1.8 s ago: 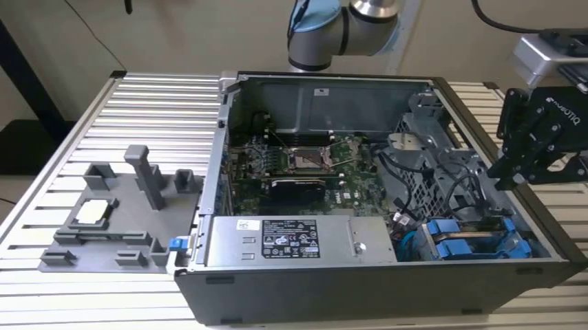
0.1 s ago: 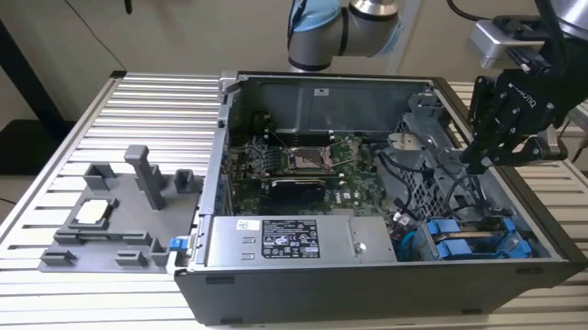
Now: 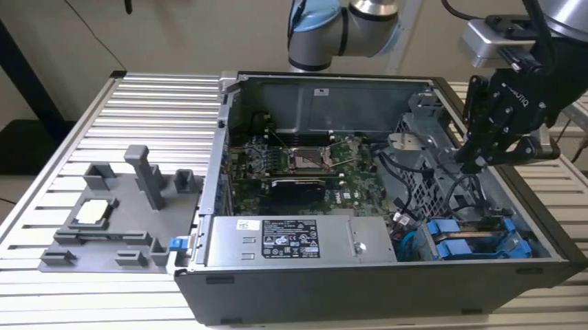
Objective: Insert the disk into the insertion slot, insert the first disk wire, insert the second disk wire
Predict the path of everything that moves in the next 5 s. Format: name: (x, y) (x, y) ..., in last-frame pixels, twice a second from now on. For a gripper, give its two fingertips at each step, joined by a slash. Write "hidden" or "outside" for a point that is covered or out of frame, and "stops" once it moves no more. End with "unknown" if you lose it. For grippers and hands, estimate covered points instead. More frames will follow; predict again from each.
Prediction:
gripper: (465, 161)/(471, 171) (454, 159)/(460, 168) (446, 158)/(452, 167) (439, 159)/(444, 168) (436, 160)/(441, 170) (434, 162)/(439, 172) (432, 165)/(438, 174) (429, 167)/(435, 176) (424, 168)/(430, 177) (420, 166)/(426, 175) (419, 166)/(425, 175)

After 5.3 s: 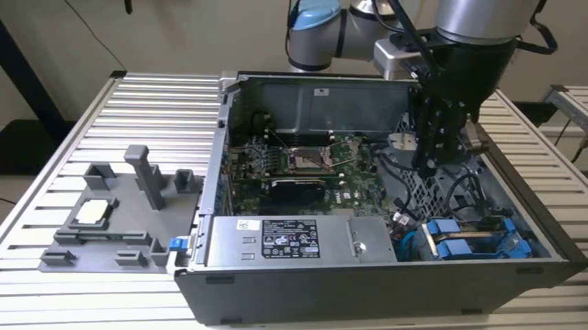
black disk cable with connector: (401, 170) (401, 170) (401, 170) (401, 170) (401, 170) (402, 169) (402, 169) (402, 169) (406, 171) (409, 173) (415, 178)
gripper: (420, 167)/(426, 175) (421, 168)/(427, 176) (420, 168)/(427, 177) (420, 168)/(427, 177) (420, 168)/(426, 177) (420, 168)/(426, 177) (422, 171)/(425, 175) (422, 171)/(424, 174) (422, 171)/(424, 175) (424, 174)/(427, 177) (438, 189)/(441, 193)

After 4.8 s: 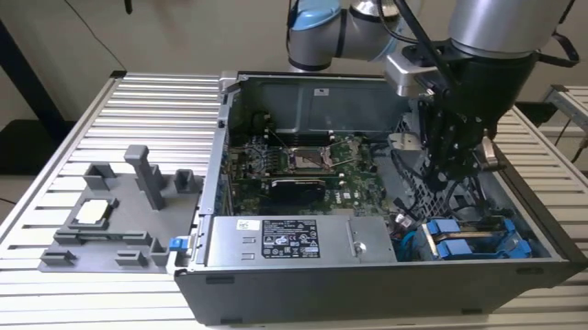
black disk cable with connector: (411, 174) (420, 182) (424, 185) (428, 187) (432, 188) (435, 189) (439, 190) (441, 191) stops
gripper: (432, 182)/(435, 186) (444, 194)/(446, 198) (450, 201)/(453, 205) (455, 203)/(458, 207) (460, 204)/(463, 209) (466, 205)/(469, 210) (472, 207)/(475, 212) (478, 209)/(481, 213) (481, 210)/(484, 214) (478, 204)/(481, 209) (480, 208)/(483, 213)

